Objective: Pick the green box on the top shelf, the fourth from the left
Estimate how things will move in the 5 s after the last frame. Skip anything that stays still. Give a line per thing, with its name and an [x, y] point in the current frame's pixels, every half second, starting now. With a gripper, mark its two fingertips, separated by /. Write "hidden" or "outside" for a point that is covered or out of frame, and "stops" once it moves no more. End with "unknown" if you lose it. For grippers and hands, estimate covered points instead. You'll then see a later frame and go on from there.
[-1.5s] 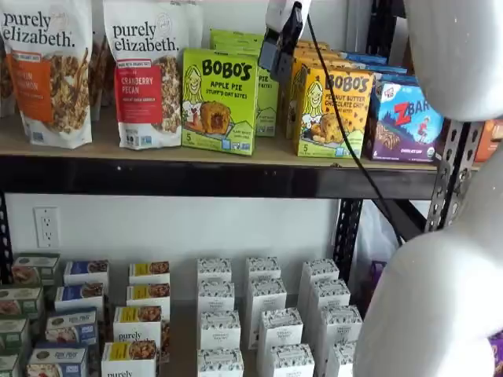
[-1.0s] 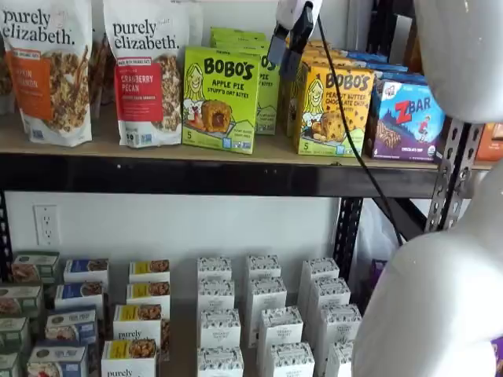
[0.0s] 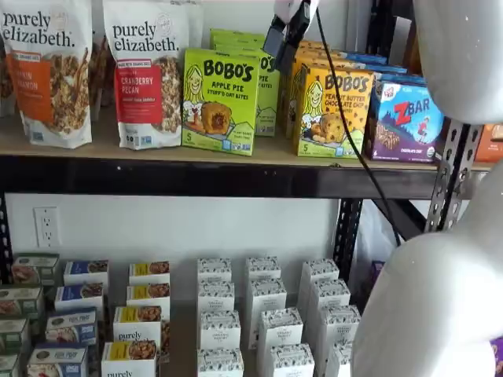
white gripper with black fingers: [281, 71]/[268, 53] [272, 70]/[261, 51] [264, 69]/[254, 49] [257, 68]/[248, 48] [254, 72]/[245, 51] [251, 75]/[242, 54] [251, 76]/[242, 53] [251, 80]/[242, 54] [250, 85]/[243, 56] [248, 89]/[241, 56] [248, 90]/[241, 57]

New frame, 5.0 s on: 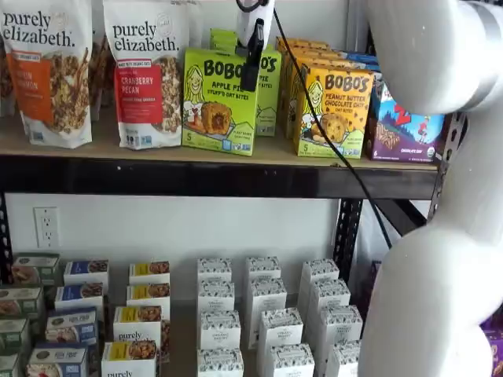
white gripper with black fingers: [248, 90]/[241, 57] [247, 89]/[241, 56] [246, 89]/[240, 56] [245, 89]/[239, 56] [243, 92]/[238, 57] [243, 94]/[240, 59] [242, 94]/[240, 61] [242, 94]/[240, 64] [242, 94]/[240, 68] [242, 94]/[239, 73] [241, 94]/[239, 79]

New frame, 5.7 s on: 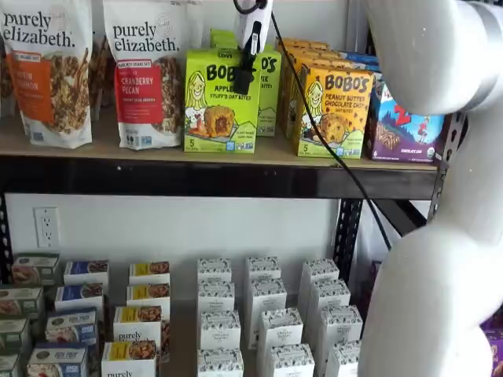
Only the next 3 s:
green Bobo's apple pie box: [222, 101] [222, 101] [225, 101] [228, 103] [237, 101] [252, 100] [267, 99]
white gripper with black fingers: [240, 93]/[239, 79] [241, 93]/[240, 79] [244, 93]/[242, 79] [248, 95]/[247, 80] [257, 93]/[255, 79] [273, 91]/[271, 77] [289, 90]/[287, 76]

